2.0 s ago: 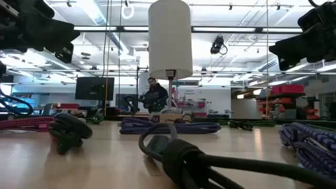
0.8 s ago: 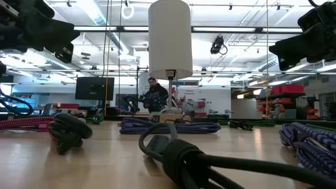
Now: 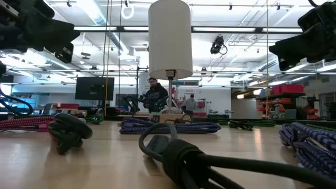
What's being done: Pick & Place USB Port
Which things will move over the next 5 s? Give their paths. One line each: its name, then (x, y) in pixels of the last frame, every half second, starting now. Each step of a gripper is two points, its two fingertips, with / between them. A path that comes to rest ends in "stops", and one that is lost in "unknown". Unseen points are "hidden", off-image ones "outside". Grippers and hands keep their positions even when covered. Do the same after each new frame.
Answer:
robot's left gripper: (80, 33)/(75, 28) (80, 33)/(75, 28) (69, 30)/(61, 22) (75, 36)/(68, 31) (79, 40)/(74, 35) (84, 43)/(80, 38) (89, 43)/(86, 39) (89, 45)/(87, 41) stops
robot's right gripper: (275, 46)/(269, 50) (275, 46)/(269, 50) (275, 46)/(269, 50) (275, 46)/(269, 50) (275, 46)/(269, 50) (270, 27)/(265, 32) (254, 46)/(254, 49) (247, 74)/(249, 74) (248, 102)/(253, 99) (248, 120)/(252, 116) (245, 126)/(248, 123)

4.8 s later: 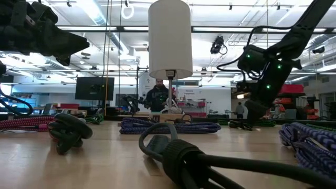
green braided cable bundle: (247, 123) (247, 123) (230, 73) (213, 24) (196, 3) (189, 2) stops
robot's left gripper: (89, 46)/(87, 42) (89, 46)/(87, 42) (89, 46)/(87, 42) (89, 41)/(86, 36) (87, 17)/(83, 11) (110, 4)/outside outside outside outside outside outside
robot's right gripper: (247, 126)/(251, 121) (246, 126)/(246, 126) (224, 91)/(225, 91) (197, 23)/(197, 23) outside outside outside outside outside outside outside

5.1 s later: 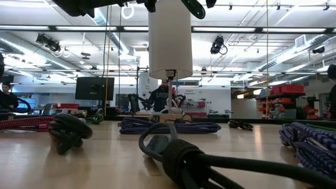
green braided cable bundle: (187, 2) (152, 17) (49, 17) hidden hidden hidden hidden hidden hidden hidden hidden
robot's left gripper: outside outside outside outside outside outside outside outside outside outside (48, 53)/(49, 54)
robot's right gripper: outside outside/(179, 5) (185, 14)/(188, 17) (186, 18)/(190, 21) (189, 31)/(194, 36) (194, 48)/(199, 52) (192, 45)/(196, 50) stops

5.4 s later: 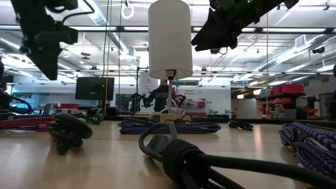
black USB cable bundle: hidden hidden hidden hidden (77, 121) (105, 59) (135, 15) (157, 6) (164, 4) (167, 4) (212, 4)
robot's left gripper: (54, 81)/(57, 80) (72, 98)/(76, 97) (66, 114)/(70, 115) (66, 120)/(72, 123) (67, 123)/(67, 123) (106, 71)/(106, 70) (149, 2)/outside outside outside outside outside
robot's right gripper: (192, 43)/(195, 48) (190, 41)/(194, 46) (190, 41)/(194, 46) (190, 41)/(194, 47) (190, 41)/(194, 47) (190, 40)/(194, 47) (180, 4)/(181, 16) outside outside outside outside

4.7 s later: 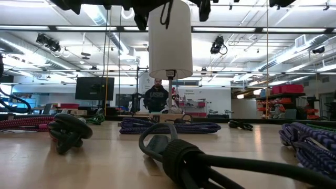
black USB cable bundle: (169, 5) (226, 4) hidden hidden hidden hidden hidden hidden hidden hidden hidden
robot's right gripper: outside outside outside outside outside outside outside (301, 83)/(302, 88) (233, 87)/(240, 90) (230, 108)/(239, 108) (234, 123)/(245, 122)

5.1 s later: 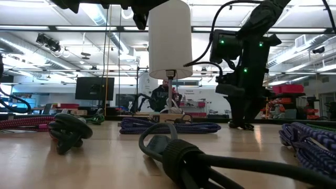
black USB cable bundle: (241, 125) (242, 122) (243, 118) hidden hidden hidden hidden hidden hidden hidden hidden
robot's right gripper: (235, 125)/(246, 124) (236, 127)/(242, 126) (239, 126)/(240, 126) (257, 90)/(257, 90) (308, 34)/(308, 35) outside outside outside outside outside outside

